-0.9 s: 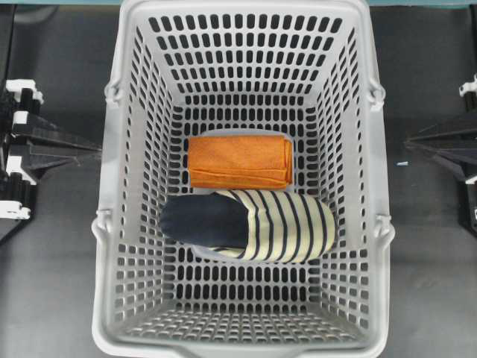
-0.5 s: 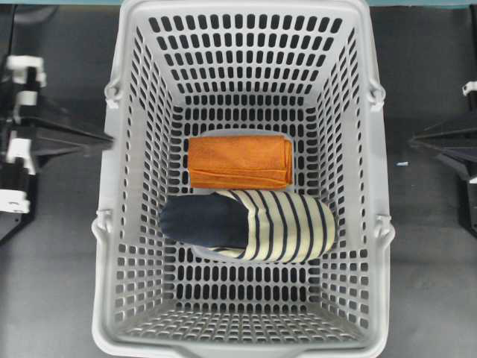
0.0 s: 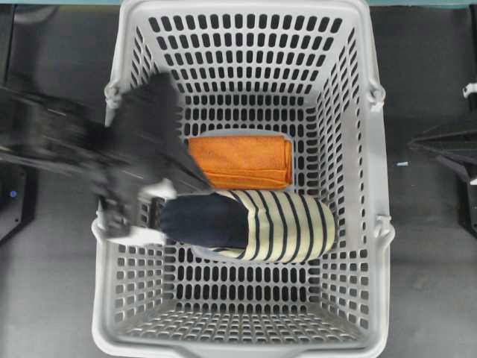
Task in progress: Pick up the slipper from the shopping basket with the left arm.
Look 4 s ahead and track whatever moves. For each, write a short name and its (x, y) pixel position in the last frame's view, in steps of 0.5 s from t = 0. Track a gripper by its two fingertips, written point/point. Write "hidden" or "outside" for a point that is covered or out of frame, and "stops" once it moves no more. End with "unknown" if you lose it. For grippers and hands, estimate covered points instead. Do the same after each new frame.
striped slipper: (247, 226) (247, 226) (247, 226) (247, 226) (248, 218) (248, 209) (249, 199) stops
robot's left gripper: (212, 180)/(212, 186) (267, 221)/(267, 226) (281, 203)/(277, 261) (269, 214)/(265, 257) (271, 223)/(270, 232) (288, 191)/(287, 203) (292, 190)/(291, 202) (289, 192)/(288, 203) (285, 196)/(285, 208)
robot's right gripper: (428, 151)/(427, 139) (432, 152)/(431, 140) (432, 154)/(431, 143) (431, 156)/(429, 145) (430, 158)/(429, 146) (435, 156)/(433, 145) (439, 156)/(437, 144) stops

